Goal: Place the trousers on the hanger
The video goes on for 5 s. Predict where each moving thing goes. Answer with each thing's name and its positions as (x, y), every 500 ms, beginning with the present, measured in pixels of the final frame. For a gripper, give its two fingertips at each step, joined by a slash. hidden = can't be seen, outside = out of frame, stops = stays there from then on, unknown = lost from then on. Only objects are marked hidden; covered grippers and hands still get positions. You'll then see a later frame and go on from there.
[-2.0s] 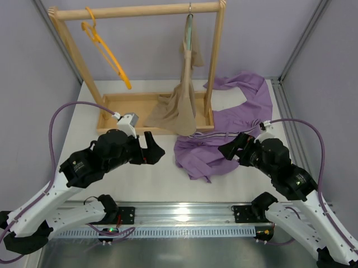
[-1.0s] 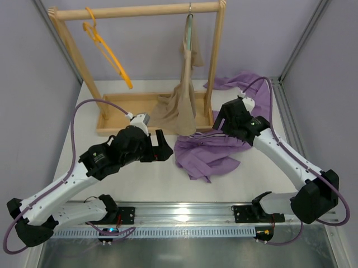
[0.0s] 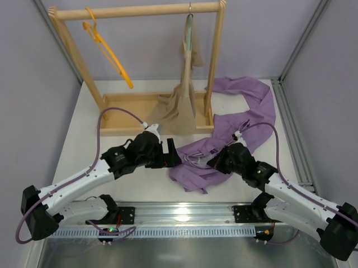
purple trousers: (228, 136) (228, 138) (227, 139) (224, 140) (221, 141) (218, 142) (214, 141) (210, 141) (211, 144) (213, 148) (214, 153)
robot's left gripper: (163, 162)/(181, 161) (168, 163)/(185, 162) (174, 164)/(174, 164) (173, 162)/(173, 162) (172, 162)/(172, 162) (158, 119)/(158, 119) (154, 111)/(155, 111) (149, 124)/(149, 124) (143, 144)/(143, 144) (141, 152)/(141, 152) (145, 159)/(145, 159)
robot's right gripper: (208, 163)/(208, 163) (197, 165)/(197, 165) (196, 160)/(207, 164) (233, 142)/(243, 152) (247, 143)/(248, 144) (260, 108)/(260, 108) (260, 112)/(260, 112) (223, 147)/(223, 147) (216, 163)/(223, 164) (213, 132)/(226, 135) (219, 141)/(230, 146)

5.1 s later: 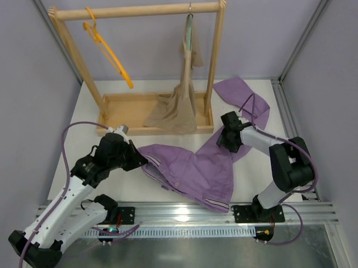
purple trousers: (215, 154) (215, 155) (216, 157) (216, 157) (221, 155) (225, 151) (217, 157) (214, 158) (215, 158) stops
robot's left gripper: (147, 161)/(147, 161) (152, 159)/(152, 159) (160, 155)/(160, 155) (160, 155)/(160, 155) (165, 152)/(165, 152) (168, 141)/(168, 141) (138, 162)/(150, 157) (136, 166)/(152, 158) (145, 169)/(151, 164) (151, 160)/(151, 160) (155, 155)/(155, 155)
robot's right gripper: (221, 146)/(229, 150) (240, 159)/(241, 160) (207, 141)/(218, 144) (182, 160)/(190, 158) (209, 144)/(209, 144) (226, 142)/(231, 144) (225, 130)/(238, 137) (219, 140)/(232, 144) (218, 146)/(231, 150) (211, 140)/(225, 144) (217, 149)/(217, 149)

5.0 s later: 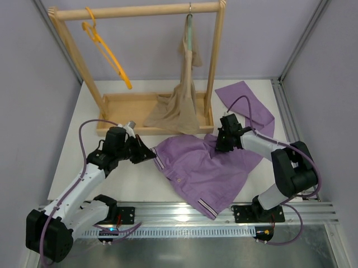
purple trousers: (216, 156) (217, 154) (217, 154) (217, 153) (214, 149) (205, 145) (186, 146) (184, 146) stops
robot's left gripper: (155, 155)/(155, 155) (156, 152)/(156, 152) (155, 153)/(156, 153) (155, 153)/(155, 153) (153, 141)/(153, 141) (132, 136)/(132, 136) (113, 135)/(113, 135) (110, 119)/(118, 113) (118, 160)/(128, 150) (131, 180)/(140, 171) (135, 175)/(135, 175)
robot's right gripper: (217, 149)/(217, 149) (223, 136)/(234, 143) (223, 136)/(232, 144) (229, 141)/(229, 141) (266, 113)/(266, 113) (313, 110)/(313, 110) (283, 104)/(283, 104) (262, 85)/(267, 88) (250, 123)/(259, 128) (248, 133)/(257, 138) (248, 134)/(257, 140)

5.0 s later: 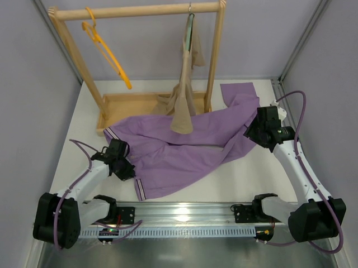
purple trousers: (181, 145) (175, 144) (171, 145) (170, 145) (169, 146) (167, 155) (168, 155) (168, 155) (169, 155) (172, 156) (173, 157)
robot's left gripper: (134, 175)/(134, 175) (110, 160)/(110, 160) (102, 164)/(102, 164) (100, 165)/(100, 165) (93, 165)/(93, 165) (80, 166)/(83, 161) (86, 157)/(94, 143) (88, 152)/(95, 138) (90, 156)/(96, 142) (88, 153)/(94, 138) (81, 146)/(88, 130)
robot's right gripper: (248, 134)/(257, 140) (253, 138)/(261, 145) (251, 135)/(260, 143) (254, 137)/(255, 138) (274, 149)/(274, 149) (277, 149)/(283, 160) (282, 144)/(288, 155) (279, 141)/(285, 150) (283, 146)/(283, 146) (296, 170)/(296, 170) (295, 153)/(300, 164)

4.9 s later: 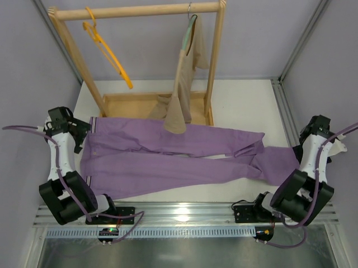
robot's left gripper: (82, 147)/(89, 131) (87, 140)/(94, 125) (87, 138)/(94, 123) (87, 135)/(93, 121) (87, 136)/(93, 122) (88, 136)/(94, 122) (89, 138)/(95, 124) (90, 139)/(96, 125) (90, 139)/(96, 125) (90, 139)/(96, 125) (86, 139)/(92, 125)
robot's right gripper: (298, 160)/(303, 170) (270, 137)/(276, 147) (263, 137)/(265, 148) (270, 134)/(269, 145) (263, 149)/(262, 158) (268, 144)/(267, 154) (269, 140)/(271, 150) (262, 148)/(264, 152) (263, 149)/(264, 152) (272, 143)/(272, 143) (288, 127)/(288, 127)

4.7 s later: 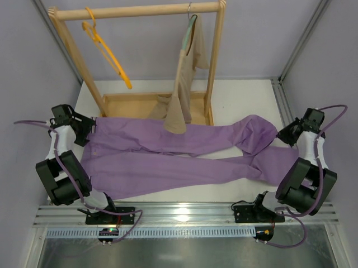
purple trousers: (176, 155) (178, 155) (180, 155) (180, 154) (180, 154) (179, 152) (177, 149) (177, 148) (175, 145) stops
robot's left gripper: (89, 140)/(95, 125) (82, 139)/(88, 125) (79, 135)/(85, 120) (89, 126)/(94, 115) (92, 118)/(92, 118) (83, 112)/(83, 112) (74, 109)/(74, 109) (71, 109)/(71, 108) (67, 100)/(67, 100) (67, 98)/(67, 98) (67, 105)/(67, 105)
robot's right gripper: (278, 136)/(278, 136) (295, 118)/(295, 118) (294, 113)/(294, 113) (291, 109)/(291, 109) (287, 112)/(287, 112) (293, 106)/(293, 106) (305, 107)/(305, 107) (300, 106)/(300, 106) (295, 100)/(295, 100) (291, 104)/(291, 104) (303, 107)/(303, 107)

